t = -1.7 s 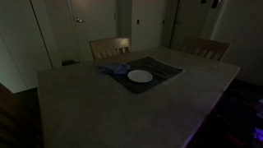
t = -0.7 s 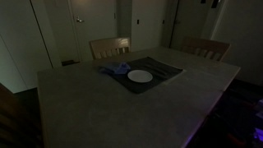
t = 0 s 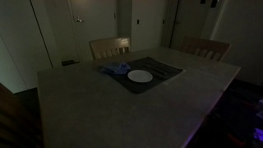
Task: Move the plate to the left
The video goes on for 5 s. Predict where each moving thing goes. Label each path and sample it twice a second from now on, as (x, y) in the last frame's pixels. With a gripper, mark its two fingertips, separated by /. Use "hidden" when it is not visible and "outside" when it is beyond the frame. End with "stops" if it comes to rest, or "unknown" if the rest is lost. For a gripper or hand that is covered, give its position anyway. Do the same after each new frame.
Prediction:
gripper: (212, 7)/(204, 3) (211, 6)/(202, 4) (203, 10)/(195, 9) (194, 17)/(186, 17) (190, 21)/(183, 21) (190, 23)/(184, 24) (184, 34)/(179, 33) (176, 49)/(172, 48) (168, 60)/(163, 59) (161, 63)/(155, 62) (160, 63)/(154, 63)

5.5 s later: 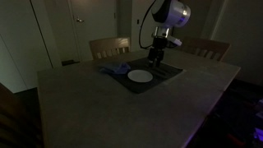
gripper: (157, 67)/(151, 68) (154, 68)/(148, 69) (153, 70)/(146, 71) (152, 71)/(146, 71) (152, 72)/(145, 71) (151, 72)/(144, 71) (150, 72)/(143, 71) (148, 73)/(141, 70) (147, 72)/(140, 70) (146, 73)/(142, 71) (145, 74)/(144, 73)

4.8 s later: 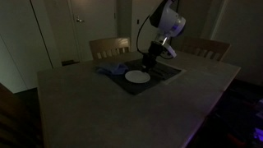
gripper: (146, 74)/(143, 72) (145, 74)/(144, 73) (145, 73)/(145, 73) (148, 72)/(147, 71) (150, 70)/(150, 69) (152, 70)/(151, 69) (151, 73)/(147, 70) (151, 73)/(146, 68) (150, 74)/(145, 69) (148, 74)/(146, 72) (147, 74)/(147, 74)

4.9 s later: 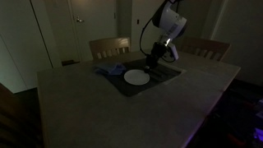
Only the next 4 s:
white plate: (137, 77) (137, 77) (138, 76) (141, 73) (145, 71) (144, 75) stops
gripper: (147, 74)/(147, 74) (147, 74)/(147, 74) (148, 72)/(148, 72) (150, 68)/(150, 67) (155, 67)/(154, 67) (155, 73)/(155, 73) (155, 74)/(154, 73) (154, 74)/(151, 70) (155, 66)/(149, 59)

